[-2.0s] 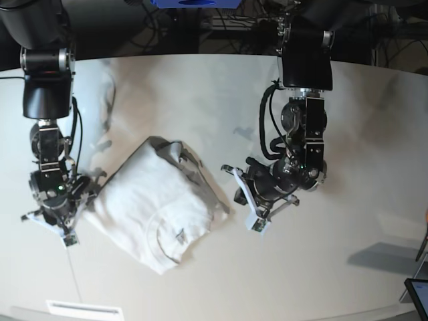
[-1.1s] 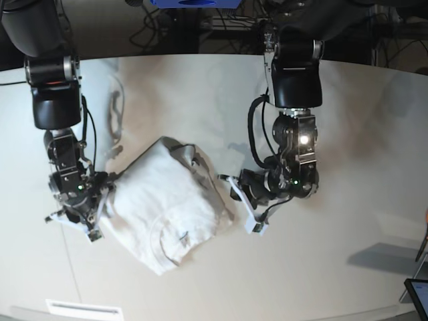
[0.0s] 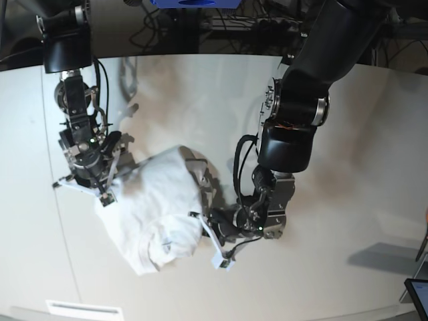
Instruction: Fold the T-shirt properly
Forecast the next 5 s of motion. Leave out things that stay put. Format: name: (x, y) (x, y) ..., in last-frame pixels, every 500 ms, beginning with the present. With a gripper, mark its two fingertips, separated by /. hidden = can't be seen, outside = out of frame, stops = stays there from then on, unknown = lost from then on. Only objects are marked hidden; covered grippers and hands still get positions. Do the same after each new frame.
robot's left gripper: (200, 225)/(200, 225) (239, 218)/(239, 218) (230, 202)/(230, 202) (212, 220)/(212, 220) (202, 224)/(202, 224) (195, 227)/(195, 227) (194, 249)/(194, 249) (226, 253)/(226, 253) (270, 198)/(270, 198) (262, 176)/(262, 176) (268, 175)/(268, 175)
robot's right gripper: (102, 184)/(99, 185) (79, 195)/(76, 196) (79, 206)/(76, 207) (96, 199)/(93, 200) (98, 182)/(96, 183) (121, 172)/(118, 174) (129, 162)/(126, 163) (86, 188)/(83, 188) (123, 205)/(120, 206) (140, 205)/(137, 207) (139, 195)/(136, 196)

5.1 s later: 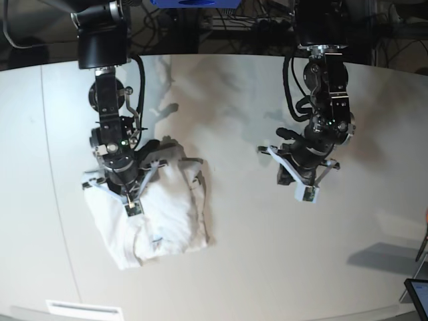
white T-shirt: (149, 205) (141, 192) (154, 176) (158, 168) stops
robot's left gripper: (274, 176)/(274, 176) (285, 177)/(285, 177) (285, 182)/(285, 181) (284, 181)/(284, 181) (241, 190)/(241, 190) (195, 202)/(195, 202) (203, 205)/(203, 205) (236, 207)/(236, 207) (272, 166)/(272, 166) (271, 115)/(271, 115) (275, 81)/(275, 81)
robot's right gripper: (137, 192)/(134, 193) (135, 168)/(132, 169) (167, 148)/(164, 149) (166, 152)/(163, 152) (99, 181)/(97, 181) (69, 162)/(67, 162) (72, 152)/(70, 152) (91, 165)/(89, 165) (83, 143)/(82, 143) (84, 110)/(83, 110) (73, 78)/(73, 78)

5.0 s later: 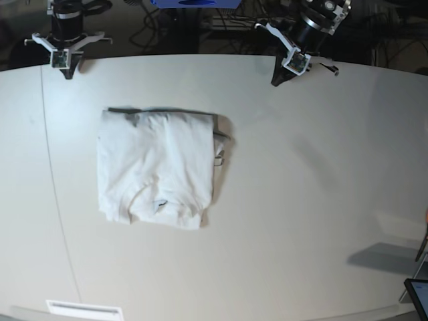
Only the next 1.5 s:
robot's left gripper: (275, 81)/(275, 81) (272, 51)/(272, 51) (276, 15)/(276, 15) outside
robot's right gripper: (73, 78)/(73, 78) (78, 40)/(77, 40) (118, 3)/(117, 3) outside/(121, 0)

